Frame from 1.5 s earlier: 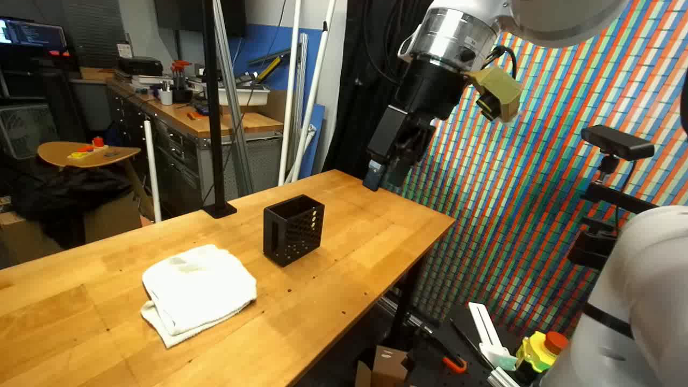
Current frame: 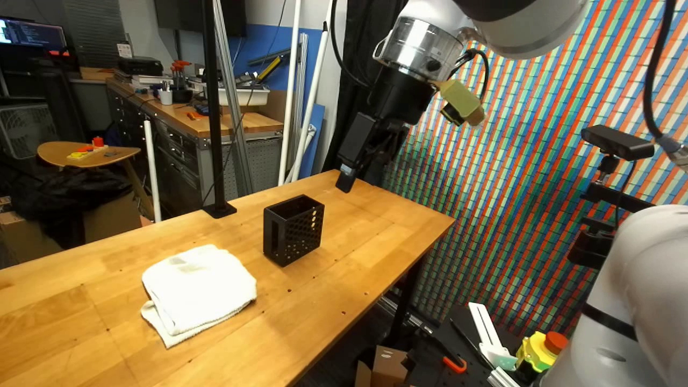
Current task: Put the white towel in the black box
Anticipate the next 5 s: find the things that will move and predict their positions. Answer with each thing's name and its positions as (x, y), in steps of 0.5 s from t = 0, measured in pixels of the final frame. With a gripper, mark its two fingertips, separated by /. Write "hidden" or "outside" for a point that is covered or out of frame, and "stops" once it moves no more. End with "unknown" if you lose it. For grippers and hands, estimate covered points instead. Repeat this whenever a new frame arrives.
white towel: (199, 292) (199, 292) (199, 292) (199, 292) (199, 292) (199, 292) (199, 292) (199, 292) (199, 294) (194, 299) (189, 304)
gripper: (368, 182)/(343, 189) (327, 178)/(296, 188) (288, 176)/(248, 186) (253, 171)/(208, 180) (223, 178)/(178, 189) (202, 213)/(157, 229) (199, 236)/(157, 255) (204, 254)/(168, 275) (213, 272)/(183, 295) (209, 277)/(181, 300) (201, 285)/(185, 299)

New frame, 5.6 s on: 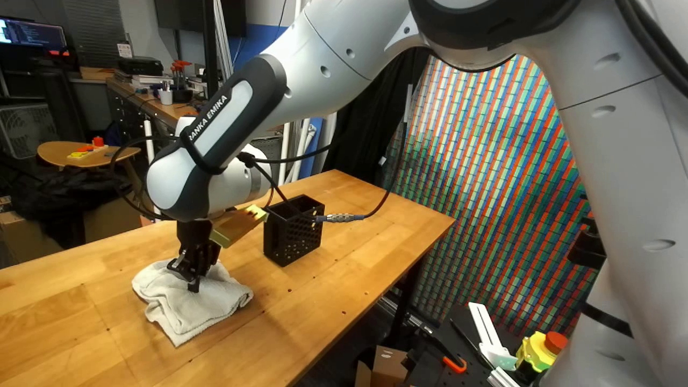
white towel: (191, 299) (224, 260) (257, 222) (286, 191) (299, 192) (295, 200) (289, 208) (284, 215) stops
gripper: (198, 286)/(195, 289) (216, 256)/(212, 259) (251, 204)/(248, 206) (291, 172)/(287, 174) (302, 177)/(299, 178) (303, 195)/(299, 197) (293, 210)/(290, 212) (280, 214)/(277, 216) (281, 223)/(278, 225) (285, 228)/(282, 230) (290, 225)/(281, 230)

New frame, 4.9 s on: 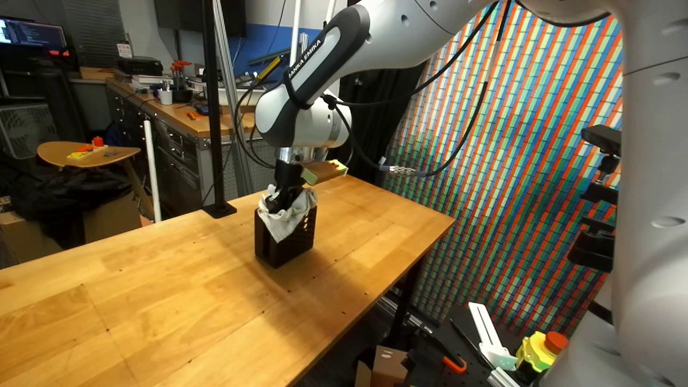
gripper: (287, 227)/(282, 230) (287, 225)/(284, 227) (285, 221)/(281, 223) (284, 215)/(279, 219) (287, 212)/(281, 216) (286, 208)/(282, 210) (288, 199)/(282, 203) (290, 192)/(277, 200) (281, 201)/(280, 201) (284, 204)/(283, 205) (288, 216)/(288, 217)

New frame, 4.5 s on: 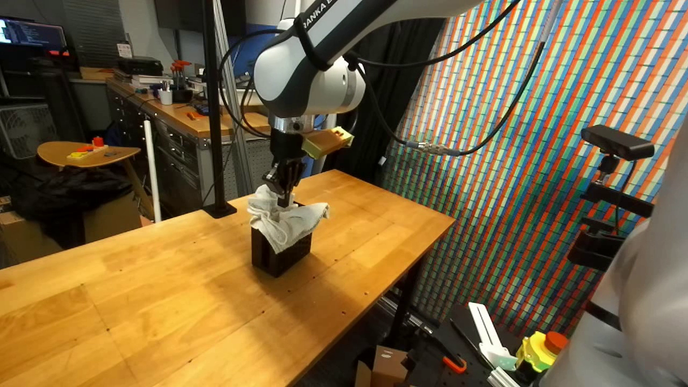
gripper: (284, 205)/(283, 205) (288, 217)/(288, 217) (286, 215)/(285, 215) (286, 234)/(285, 234) (285, 246)/(285, 246) (288, 242)/(287, 242) (288, 222)/(287, 223) (281, 201)/(280, 201) (278, 188)/(277, 188) (287, 186)/(279, 191) (291, 184)/(270, 196)

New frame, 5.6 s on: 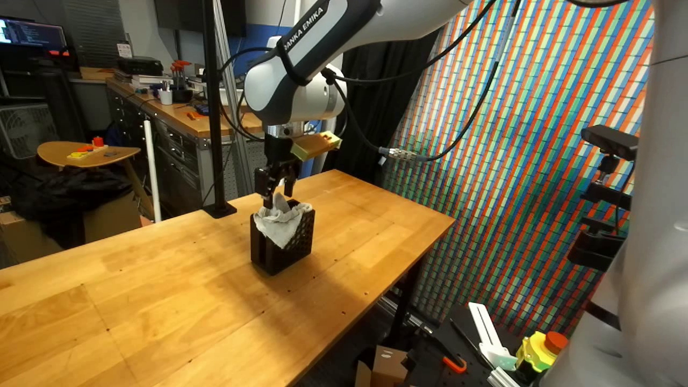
white towel: (282, 226) (283, 228) (284, 230) (286, 233) (294, 239) stops
black perforated box: (282, 238) (282, 239) (283, 241) (284, 243) (292, 249) stops
gripper: (288, 195)/(270, 207) (278, 201)/(273, 205) (278, 205)/(277, 206) (288, 221)/(286, 222) (295, 238)/(293, 239) (295, 253)/(293, 254) (293, 245)/(292, 246) (298, 208)/(290, 214) (302, 187)/(278, 200) (301, 193)/(282, 203) (307, 208)/(284, 220)

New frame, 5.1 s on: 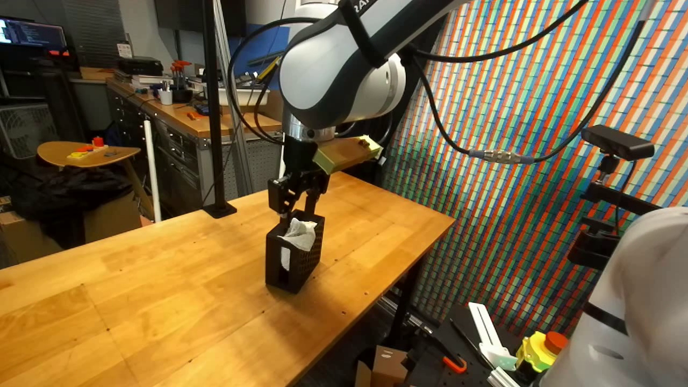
gripper: (308, 212)/(286, 224) (313, 224)/(297, 233) (320, 220)/(295, 234) (319, 222)/(294, 236) (317, 227)/(294, 241) (309, 236)/(301, 240) (300, 226)/(298, 227) (296, 226)/(294, 228) (294, 235)/(292, 237) (292, 239)/(291, 240) (304, 248)/(303, 250)

